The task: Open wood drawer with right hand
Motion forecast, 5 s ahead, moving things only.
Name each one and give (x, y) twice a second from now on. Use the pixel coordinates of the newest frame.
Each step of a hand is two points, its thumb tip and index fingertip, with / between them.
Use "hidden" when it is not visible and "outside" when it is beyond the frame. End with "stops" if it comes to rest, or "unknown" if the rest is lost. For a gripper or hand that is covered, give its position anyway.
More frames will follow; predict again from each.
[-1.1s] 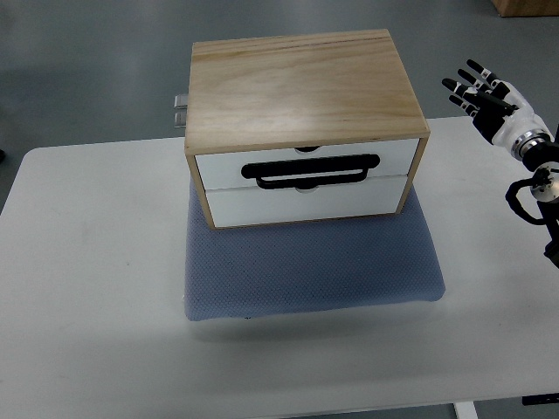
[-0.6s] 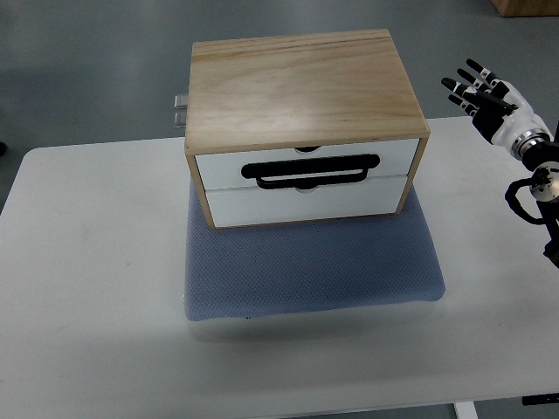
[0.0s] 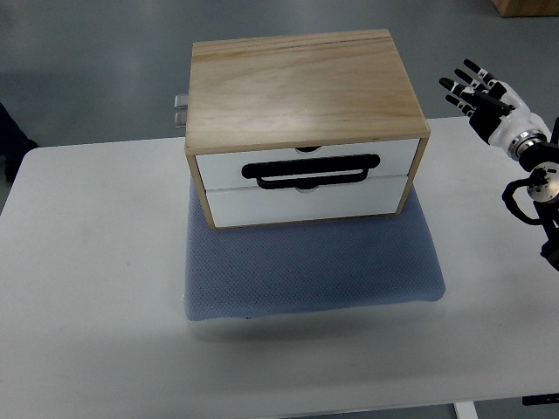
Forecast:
white-front wooden drawer with black handle: (307, 165) (307, 165) (307, 165) (307, 165) (307, 165) (307, 165) (307, 165) (307, 165) (307, 167) (310, 177) (312, 187)
black and white robot hand: (441, 80)/(466, 62) (459, 61)/(484, 40) (480, 35)/(507, 10) outside (356, 76)/(310, 33) (305, 191)/(237, 134) (306, 204)/(252, 151) (319, 217)/(269, 167) (327, 223)/(279, 172) (343, 238)/(286, 191) (364, 251)/(296, 209)

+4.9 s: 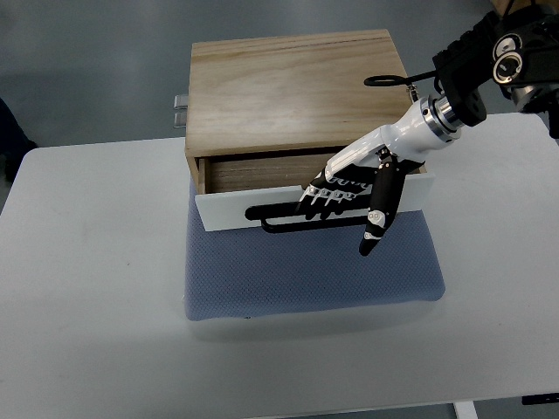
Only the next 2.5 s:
black and white robot hand: (363, 253)/(296, 211) (366, 242)/(298, 201) (331, 134)/(247, 62) outside outside (466, 1)/(492, 0)

